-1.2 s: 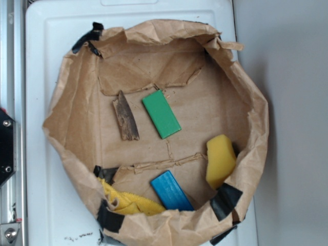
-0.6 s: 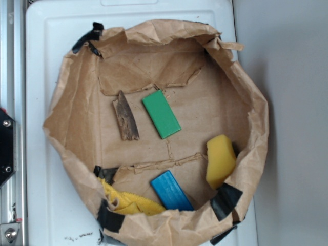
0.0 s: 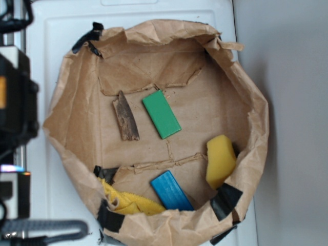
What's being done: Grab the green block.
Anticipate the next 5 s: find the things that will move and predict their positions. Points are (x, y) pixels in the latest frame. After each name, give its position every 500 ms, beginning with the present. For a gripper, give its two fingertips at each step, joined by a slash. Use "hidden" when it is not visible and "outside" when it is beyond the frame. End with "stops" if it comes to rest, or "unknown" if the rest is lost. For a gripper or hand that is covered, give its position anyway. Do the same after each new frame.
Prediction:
black robot gripper: outside (125, 131)/(135, 68) (168, 129)/(180, 73) (178, 128)/(189, 74) (171, 128)/(181, 79) (162, 128)/(172, 85) (163, 129)/(173, 90) (178, 130)/(186, 93) (187, 127)/(195, 92) (185, 127)/(195, 94) (183, 127)/(195, 94)

